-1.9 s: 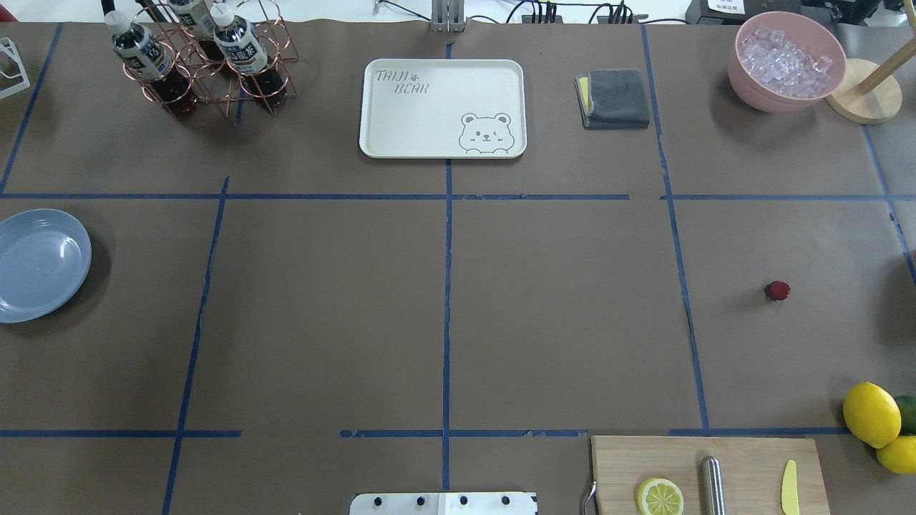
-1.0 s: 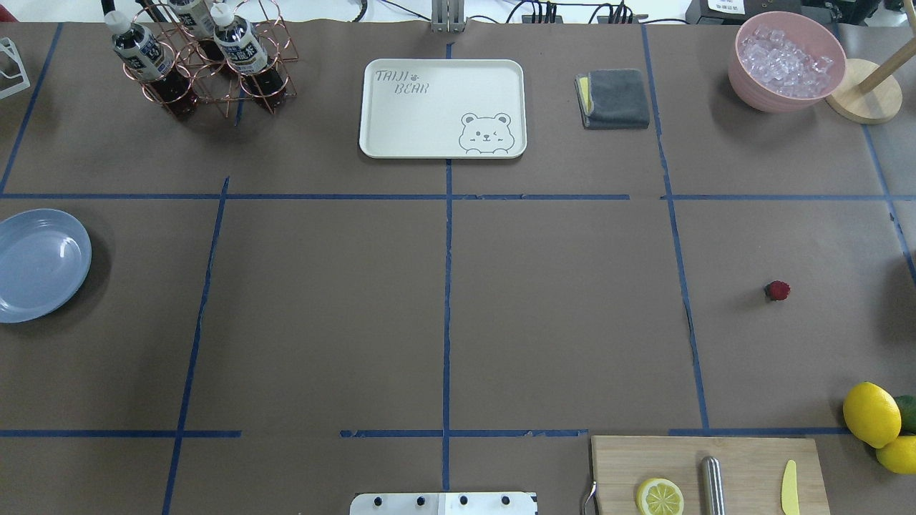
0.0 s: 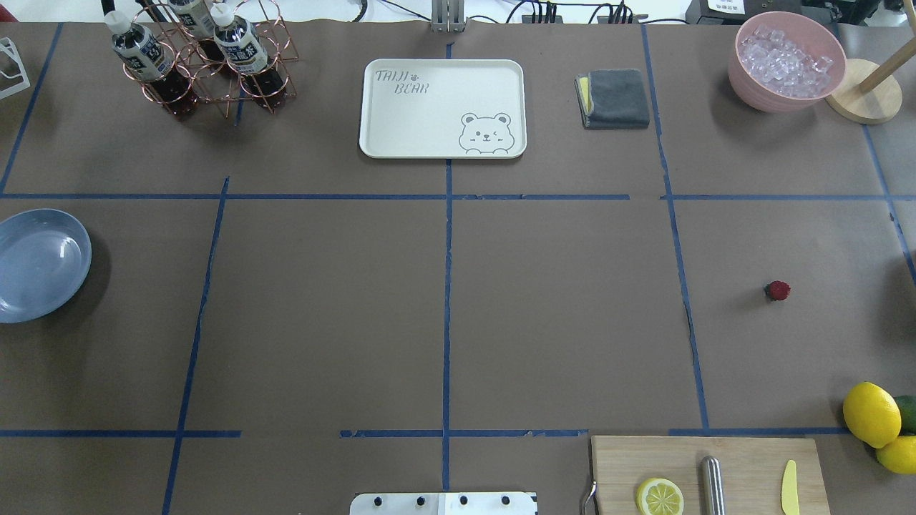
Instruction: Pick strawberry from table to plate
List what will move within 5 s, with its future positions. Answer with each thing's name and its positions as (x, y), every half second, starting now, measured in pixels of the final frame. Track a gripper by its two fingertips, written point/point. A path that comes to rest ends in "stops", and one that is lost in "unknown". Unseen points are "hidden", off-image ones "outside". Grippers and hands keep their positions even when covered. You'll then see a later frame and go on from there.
blue plate: (27, 266) (27, 266) (23, 266) (24, 271) (62, 260) (129, 224) (196, 188) (283, 201) (385, 248) (439, 285) (450, 309)
robot's left gripper: outside outside outside outside outside outside (79, 161)/(82, 160) (259, 233)/(261, 232) (364, 290)/(366, 288) (389, 324)/(391, 323) (382, 331)/(391, 326)

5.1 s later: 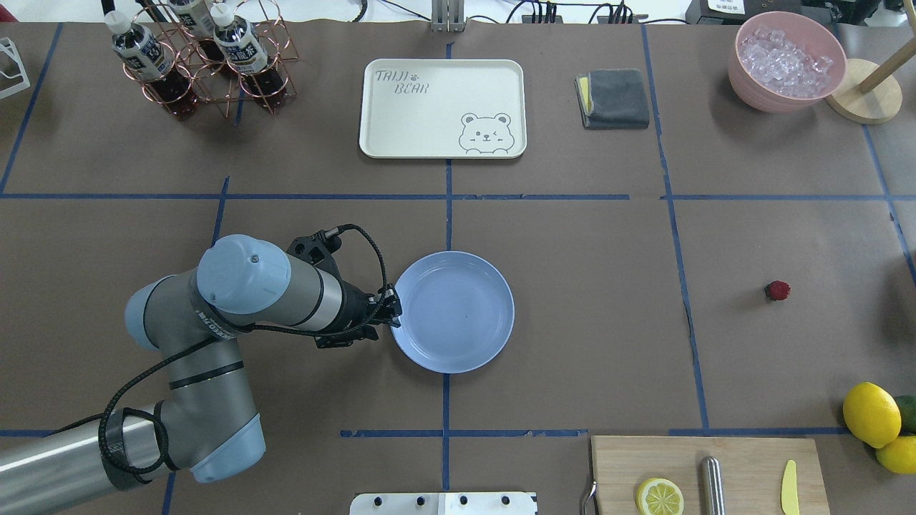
red strawberry: (776, 290) (776, 290) (776, 290) (776, 290) (776, 290) (776, 290) (775, 290) (774, 290) (765, 285) (669, 253) (558, 262)
robot's left gripper: (378, 331)/(392, 323) (339, 296)/(384, 267) (277, 239)/(331, 212) (236, 208)/(295, 185) (229, 208)/(288, 185) (229, 210)/(288, 187) (227, 211)/(286, 188) (225, 212)/(284, 190) (224, 212)/(283, 189) (193, 202)/(253, 186) (96, 181)/(161, 181)
robot's right gripper: outside outside (862, 163)/(912, 165) (795, 215)/(844, 217) (771, 258)/(820, 256) (753, 278)/(802, 273) (754, 284)/(797, 279) (759, 287)/(786, 284) (757, 280)/(773, 279) (684, 244)/(702, 243) (532, 259)/(551, 261)

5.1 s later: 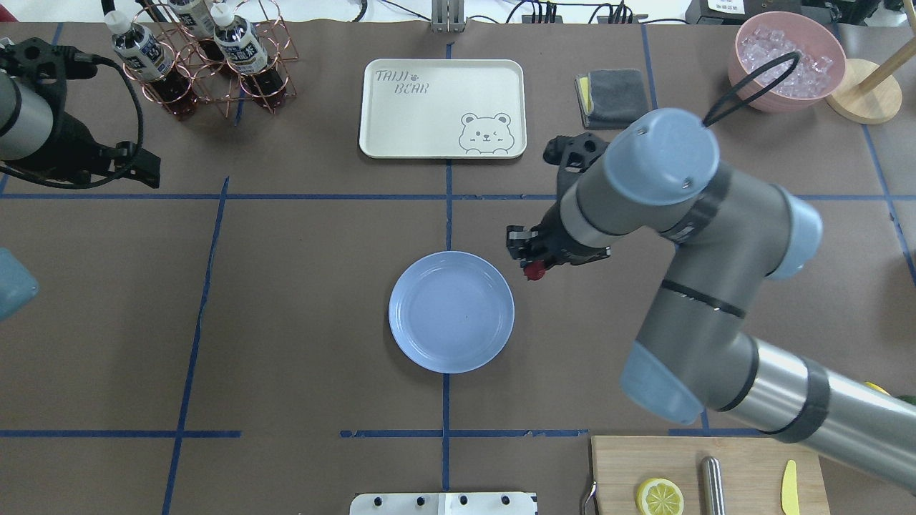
red strawberry: (534, 269) (468, 294) (447, 304) stops
robot's left gripper: (77, 178)/(142, 182) (25, 169)/(91, 179) (19, 169)/(86, 179) (18, 169)/(85, 179) (17, 169)/(84, 179) outside/(55, 162) outside outside outside outside outside
robot's right gripper: (507, 269)/(526, 271) (450, 293)/(468, 294) (439, 300)/(457, 301) (440, 306)/(458, 307) (426, 295)/(471, 298) (464, 235)/(522, 243) (599, 191)/(661, 187) (792, 176)/(852, 159) outside outside outside

